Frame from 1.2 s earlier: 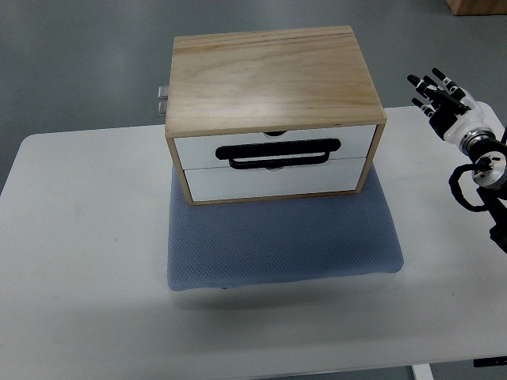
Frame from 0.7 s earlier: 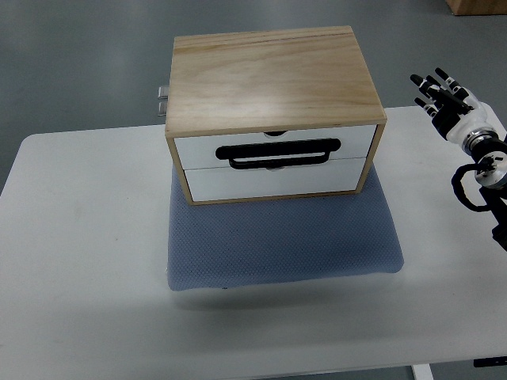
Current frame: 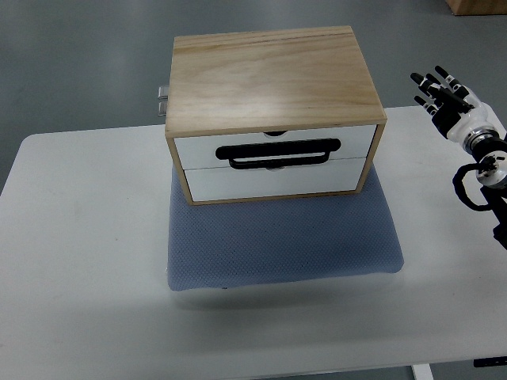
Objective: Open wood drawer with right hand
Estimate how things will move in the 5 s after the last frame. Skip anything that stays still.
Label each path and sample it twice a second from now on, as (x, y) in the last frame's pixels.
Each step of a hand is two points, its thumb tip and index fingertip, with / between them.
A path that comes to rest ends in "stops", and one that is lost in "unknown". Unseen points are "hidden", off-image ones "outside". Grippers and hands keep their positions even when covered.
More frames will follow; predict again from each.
black and white robot hand: (412, 75)/(437, 67) (425, 70)/(451, 63) (440, 52)/(467, 43) outside (334, 93)/(287, 32) (327, 135)/(272, 81) (313, 175)/(257, 127) (303, 186)/(252, 140) (296, 192)/(250, 147) (291, 192)/(248, 149) (290, 196)/(250, 151)

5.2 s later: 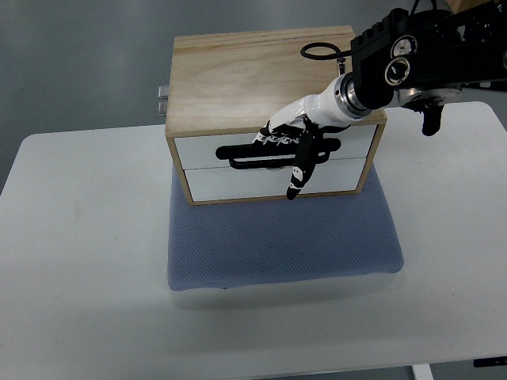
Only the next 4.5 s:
white-front wooden drawer with black handle: (276, 147) (276, 149) (278, 156) (282, 166) (285, 174) stops
black and white robot hand: (289, 198)/(251, 152) (292, 203)/(253, 158) (298, 213)/(256, 170) (314, 231)/(264, 193) (329, 249)/(273, 215) (332, 244)/(271, 206) (312, 191)/(249, 144) (280, 97)/(221, 36) outside outside

